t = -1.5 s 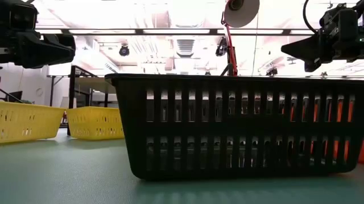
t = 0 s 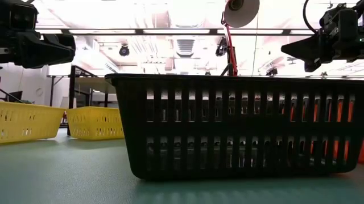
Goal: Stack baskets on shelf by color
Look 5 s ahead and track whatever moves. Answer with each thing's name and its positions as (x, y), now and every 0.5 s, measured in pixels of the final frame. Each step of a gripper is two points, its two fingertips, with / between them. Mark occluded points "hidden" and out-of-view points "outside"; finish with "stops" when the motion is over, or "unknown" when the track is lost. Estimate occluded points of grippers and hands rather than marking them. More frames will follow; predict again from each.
robot's left gripper: (72, 62)/(70, 62) (72, 62)/(70, 62) (73, 59)/(72, 59) (77, 43)/(76, 43) outside outside outside outside outside outside outside
robot's right gripper: (278, 62)/(278, 62) (278, 62)/(278, 62) (278, 62)/(278, 62) (278, 62)/(278, 62) (277, 63)/(277, 63) (277, 32)/(277, 32) (267, 23)/(267, 23) outside outside (218, 38)/(218, 38) (238, 91)/(233, 91)

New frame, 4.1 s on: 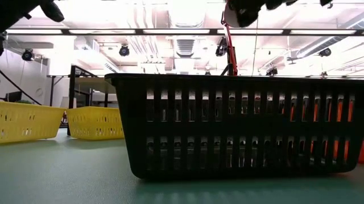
black plastic basket: (212, 124) (212, 124) (212, 124) (211, 122) (210, 121) (209, 119) (174, 64) (146, 24) (145, 40) (145, 56) (145, 65)
robot's right gripper: (220, 9)/(220, 9) (221, 49)/(221, 49) (238, 95)/(229, 95) (226, 97)/(206, 91) (224, 126)/(205, 120) (210, 112)/(210, 112) (185, 31)/(185, 31) (161, 36)/(161, 36) (157, 65)/(157, 65) (160, 67)/(156, 64) (174, 51)/(173, 50)

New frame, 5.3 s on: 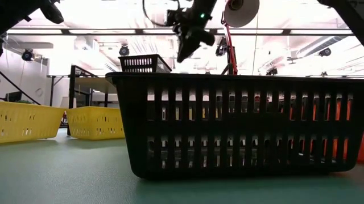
black plastic basket: (145, 65) (121, 67) (116, 67) (112, 67) stops
robot's left gripper: outside outside outside outside outside outside outside outside outside (132, 24)/(131, 23) (97, 83)/(85, 85)
robot's right gripper: (178, 67)/(178, 67) (148, 69)/(148, 69) (141, 71)/(141, 71) (138, 64)/(138, 64) (157, 52)/(157, 52) (182, 23)/(182, 23) (219, 21)/(219, 21) (233, 21)/(233, 21) (258, 7)/(258, 7) (261, 6)/(261, 6) (260, 11)/(260, 11)

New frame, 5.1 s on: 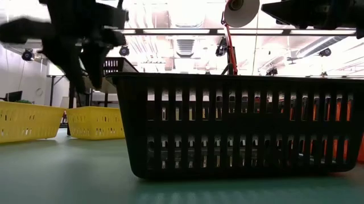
yellow plastic basket: (101, 123) (102, 123) (96, 121) (126, 77) (170, 25) (175, 28) (162, 55) (159, 59) (155, 63) stops
yellow plastic basket: (26, 122) (25, 122) (17, 122) (9, 123) stops
robot's left gripper: (96, 90)/(82, 94) (87, 116)/(73, 121) (87, 121)/(83, 122) (128, 72)/(128, 72) outside (187, 14)/(187, 14) (164, 51)/(164, 51) (163, 57)/(163, 57) (165, 57)/(165, 57) (168, 48)/(169, 48) (132, 38)/(130, 37)
robot's right gripper: (260, 12)/(260, 12) (260, 13)/(260, 13) (260, 13)/(260, 13) (260, 14)/(260, 14) (261, 18)/(261, 18) (270, 16)/(270, 16) (270, 18)/(270, 18) (270, 18)/(270, 18) (270, 18)/(270, 18) stops

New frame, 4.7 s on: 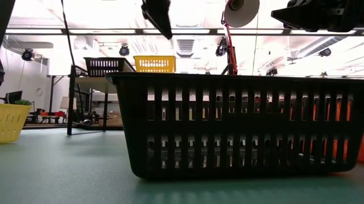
robot's left gripper: (167, 37)/(168, 36) (125, 38)/(123, 38) (118, 57)/(116, 58) (118, 59)/(117, 60) (116, 57)/(116, 57) (116, 56)/(116, 56) (115, 57)/(114, 57) (115, 56)/(113, 56) (126, 34)/(125, 33) outside outside
robot's right gripper: (270, 19)/(270, 19) (270, 21)/(270, 21) (270, 21)/(270, 21) (270, 21)/(270, 21) (270, 21)/(270, 21) (270, 21)/(270, 21) (270, 21)/(270, 21) (270, 21)/(270, 21) (269, 23)/(269, 23) (277, 37)/(277, 37) (285, 57)/(285, 57)

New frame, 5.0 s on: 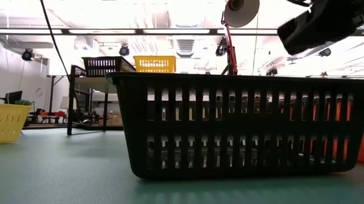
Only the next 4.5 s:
orange plastic basket: (321, 125) (321, 125) (321, 125) (321, 125) (312, 111) (268, 41) (219, 22) (209, 52) (204, 61) (198, 64)
robot's right gripper: (285, 57)/(285, 57) (306, 79)/(305, 79) (300, 91)/(292, 92) (309, 128)/(302, 125) (302, 109)/(302, 109) (276, 10)/(276, 10) (210, 1)/(210, 1) (206, 52)/(206, 52) (200, 65)/(200, 65) (192, 64)/(192, 64)

